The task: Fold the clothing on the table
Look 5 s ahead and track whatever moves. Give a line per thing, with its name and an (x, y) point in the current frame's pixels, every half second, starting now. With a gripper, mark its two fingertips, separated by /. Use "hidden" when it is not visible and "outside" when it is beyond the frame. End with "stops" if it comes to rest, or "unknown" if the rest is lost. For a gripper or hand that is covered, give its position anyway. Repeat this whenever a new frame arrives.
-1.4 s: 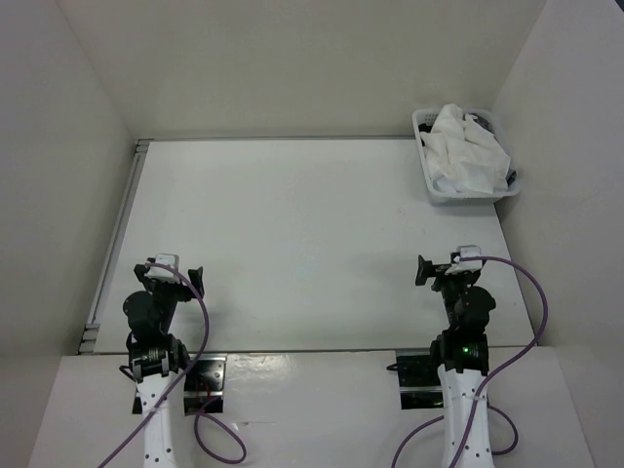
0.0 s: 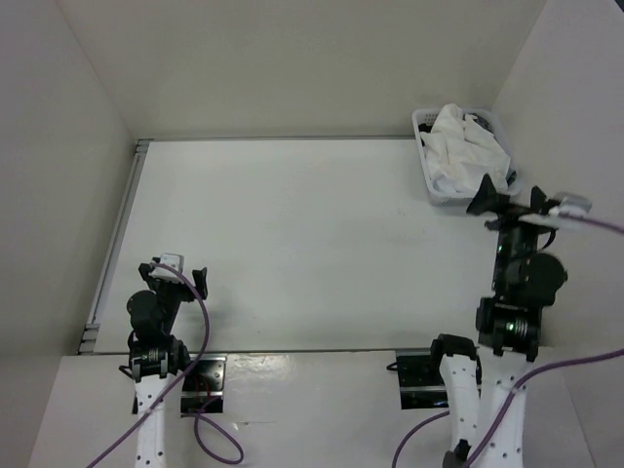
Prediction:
white pleated skirt: (464, 152) (464, 152) (464, 152) (464, 152) (464, 152) (464, 152) (464, 152) (464, 152) (455, 153) (440, 158) (386, 227)
robot's left gripper: (171, 263)/(205, 267) (169, 260)/(203, 264) (110, 138)/(154, 146) (142, 198)/(176, 198) (129, 205)/(165, 204) (134, 211)/(166, 209) (140, 213)/(170, 211) (148, 213)/(177, 213) stops
robot's right gripper: (489, 173)/(534, 184) (469, 168)/(502, 181) (451, 178)/(479, 187) (449, 168)/(485, 167) (466, 172)/(501, 171) (452, 189)/(483, 188) (456, 154)/(487, 155) (434, 167)/(461, 166) (458, 159)/(458, 159) (431, 87)/(431, 87) (405, 130)/(431, 122)

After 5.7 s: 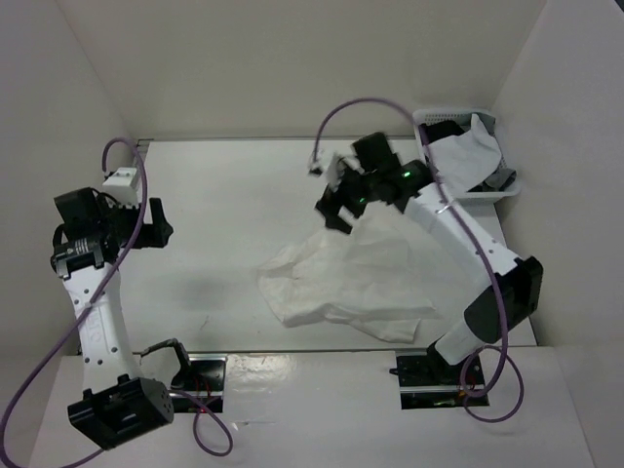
white pleated skirt: (348, 277) (348, 277) (348, 277) (348, 277) (348, 276) (349, 274) (350, 272) (355, 255) (344, 249) (309, 277) (289, 295)
robot's left gripper: (137, 227)/(171, 228) (123, 239)/(160, 237) (120, 238)/(158, 236) (119, 237)/(158, 236) (119, 237)/(158, 236) (119, 237)/(158, 236) (119, 237)/(158, 236) (154, 230)/(186, 238) (165, 229)/(193, 236) (152, 230)/(183, 235) (154, 231)/(184, 236)
robot's right gripper: (327, 227)/(339, 197) (307, 281)/(311, 250) (303, 299)/(305, 270) (304, 293)/(307, 270) (306, 284)/(307, 276) (310, 292)/(313, 272) (312, 272)/(312, 272) (318, 214)/(318, 214) (295, 207)/(295, 207) (255, 216)/(255, 216) (307, 237)/(307, 237)

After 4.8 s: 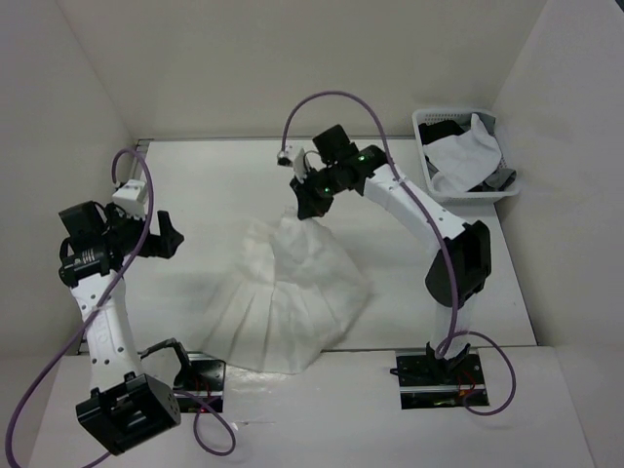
white pleated skirt: (287, 296) (295, 293) (296, 292) (296, 292) (296, 292) (296, 292) (296, 289) (293, 256) (290, 242) (289, 237) (289, 237)
robot's left gripper: (151, 230)/(182, 236) (185, 232)/(208, 239) (252, 210)/(266, 225) (276, 208)/(287, 222) (283, 209)/(294, 222) (284, 214)/(292, 222) (288, 220)/(288, 220) (287, 170)/(288, 172) (397, 179)/(397, 182) (285, 163)/(293, 178) (250, 196)/(265, 211)
robot's right gripper: (299, 217)/(299, 217) (308, 238)/(308, 238) (354, 216)/(374, 202) (413, 219)/(440, 211) (424, 217)/(452, 212) (424, 217)/(451, 212) (423, 219)/(450, 214) (422, 224)/(449, 220) (422, 223)/(450, 219) (420, 228)/(446, 223) (423, 230)/(450, 225)

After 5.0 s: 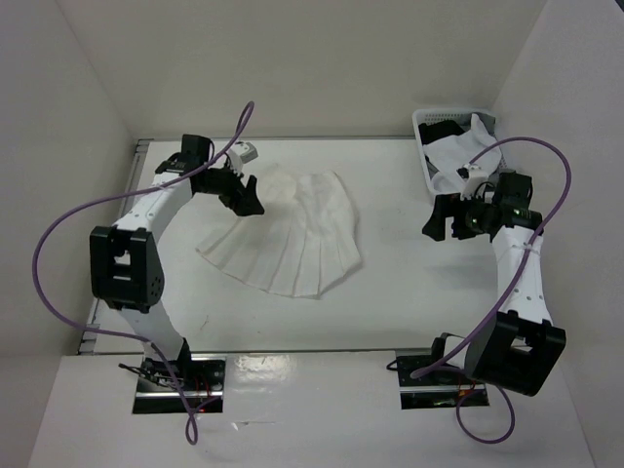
white pleated skirt: (289, 237) (289, 237) (289, 237) (289, 238) (291, 241) (295, 245) (292, 235) (271, 260) (262, 271) (281, 278) (299, 285)
robot's left gripper: (249, 197)/(264, 211) (243, 178)/(258, 191) (253, 177)/(266, 189) (260, 180)/(271, 191) (269, 193)/(269, 193) (274, 187)/(274, 187) (371, 213)/(371, 213) (253, 179)/(253, 179) (244, 239)/(244, 239) (365, 202)/(365, 202) (299, 188)/(299, 188)
robot's right gripper: (424, 229)/(451, 226) (435, 230)/(464, 228) (444, 230)/(474, 229) (446, 230)/(475, 230) (446, 231)/(476, 231) (441, 230)/(468, 229) stops

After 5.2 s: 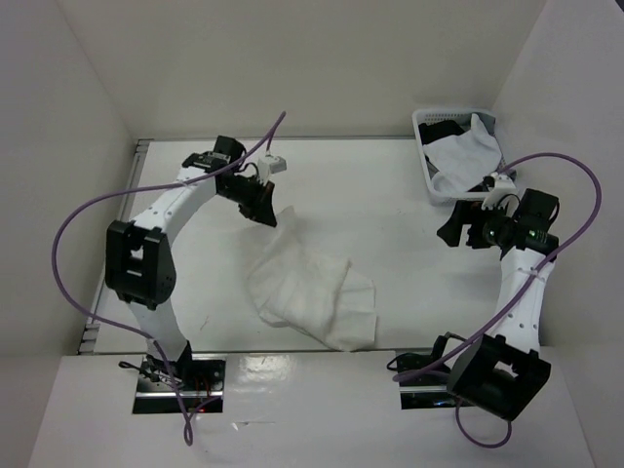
white pleated skirt: (308, 289) (295, 281) (283, 273) (279, 269) (279, 269) (280, 250) (275, 207) (268, 206) (287, 258) (284, 274) (283, 257)
robot's left gripper: (276, 224)/(276, 224) (241, 234)/(241, 234) (214, 233)/(214, 233) (213, 234)/(213, 234) (214, 234)/(214, 234) (216, 228)/(216, 228) (204, 157)/(204, 157) (201, 174)/(201, 174) (206, 226)/(206, 226) (225, 223)/(225, 223) (236, 196)/(237, 197)
robot's right gripper: (439, 231)/(467, 230) (391, 230)/(412, 223) (334, 241)/(348, 235) (312, 240)/(321, 237) (310, 244)/(314, 243) (316, 235)/(316, 235) (331, 162)/(331, 162) (351, 158)/(351, 158) (372, 195)/(372, 195) (349, 203)/(349, 203) (340, 184)/(346, 178)

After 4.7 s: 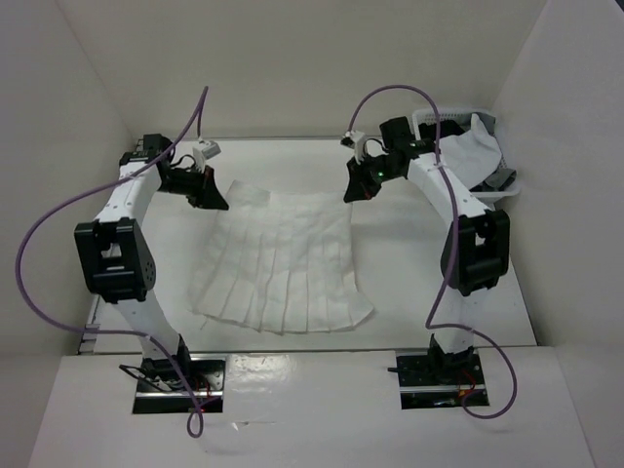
white pleated skirt: (282, 262) (283, 253) (284, 250) (284, 250) (287, 255) (293, 266) (298, 276) (304, 284) stops
robot's left gripper: (228, 207)/(228, 207) (232, 190)/(246, 197) (160, 185)/(189, 186) (144, 230)/(174, 226) (146, 235)/(176, 232) (145, 234)/(175, 231) (147, 234)/(176, 231) (154, 233)/(182, 232) (209, 229)/(227, 230) (235, 221)/(251, 223) (242, 230)/(250, 231)
robot's right gripper: (346, 198)/(346, 198) (340, 171)/(359, 159) (301, 192)/(325, 175) (293, 225)/(319, 216) (276, 230)/(303, 220) (279, 237)/(304, 224) (290, 257)/(311, 238) (295, 272)/(316, 253) (303, 211)/(328, 192) (363, 213)/(390, 201) (366, 209)/(394, 197)

